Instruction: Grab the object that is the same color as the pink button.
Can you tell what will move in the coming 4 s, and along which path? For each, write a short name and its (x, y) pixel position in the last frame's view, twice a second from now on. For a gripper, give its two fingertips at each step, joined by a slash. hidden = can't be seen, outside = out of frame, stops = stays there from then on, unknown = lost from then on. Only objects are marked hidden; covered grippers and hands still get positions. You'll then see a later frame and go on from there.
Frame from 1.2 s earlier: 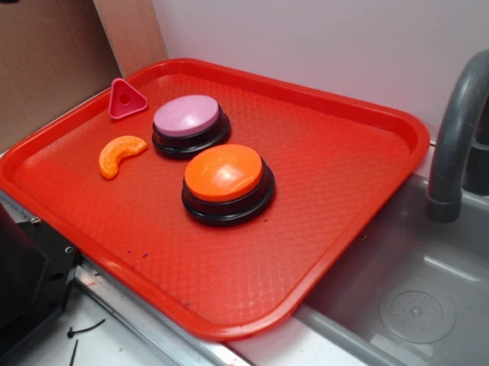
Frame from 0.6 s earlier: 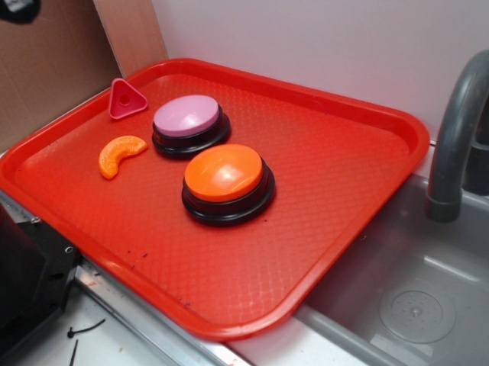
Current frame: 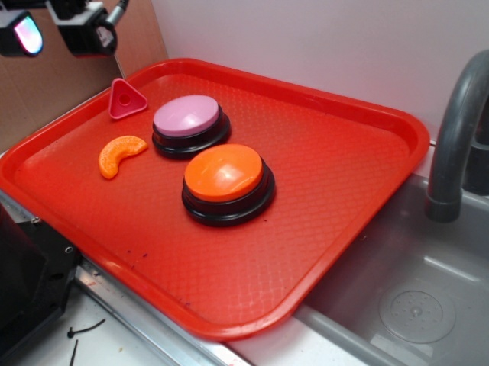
pink triangular toy block: (126, 99) (126, 99) (126, 99) (126, 99) (128, 101) (126, 103) (119, 90) (110, 46) (105, 17)
robot's right gripper: (36, 54)/(97, 52) (64, 72)/(122, 61) (69, 75)/(119, 60) (89, 87)/(133, 68) (106, 111)/(148, 94) (117, 113)/(140, 103) (111, 104)/(136, 99) (117, 60)/(143, 60) (118, 29)/(140, 31)

